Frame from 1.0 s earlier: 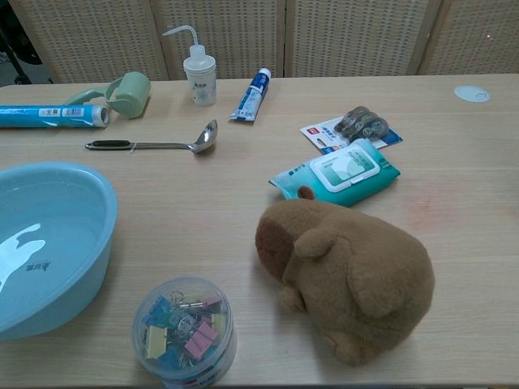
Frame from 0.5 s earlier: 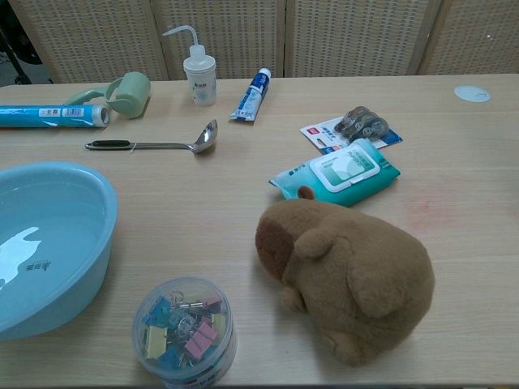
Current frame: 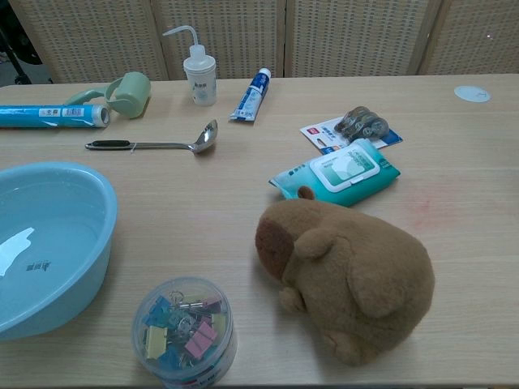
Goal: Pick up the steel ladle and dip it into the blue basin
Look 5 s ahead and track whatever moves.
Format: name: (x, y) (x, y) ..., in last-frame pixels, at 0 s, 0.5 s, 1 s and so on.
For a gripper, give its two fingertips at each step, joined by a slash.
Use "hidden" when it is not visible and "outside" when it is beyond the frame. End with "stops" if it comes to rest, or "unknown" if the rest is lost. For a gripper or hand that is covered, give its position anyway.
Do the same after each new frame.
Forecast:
steel ladle with black handle: (156, 143) (156, 143) (156, 143) (156, 143) (156, 143) (156, 143) (155, 145) (155, 146) (155, 146) (156, 145) (153, 131)
black two-finger robot gripper: outside outside (72, 112)/(91, 79) (92, 127)/(106, 105) (106, 142)/(116, 127) (113, 150)/(122, 140) (117, 153)/(127, 144) (117, 155)/(125, 148) (118, 158)/(124, 152) (121, 155)/(126, 149) (115, 134)/(121, 129)

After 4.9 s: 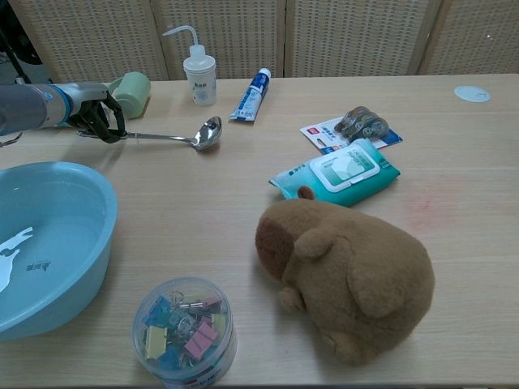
steel ladle with black handle: (155, 135) (147, 112) (100, 110) (52, 124) (13, 162) (12, 181) (30, 189) (38, 196) (36, 198) (36, 188) (17, 177)
black two-finger robot gripper: (118, 139)/(123, 134) (107, 114)/(114, 108) (45, 99)/(54, 92) (7, 90)/(18, 82) outside outside (0, 148)/(6, 140) (0, 151)/(8, 143) (1, 155)/(10, 147) (0, 139)/(2, 132) outside

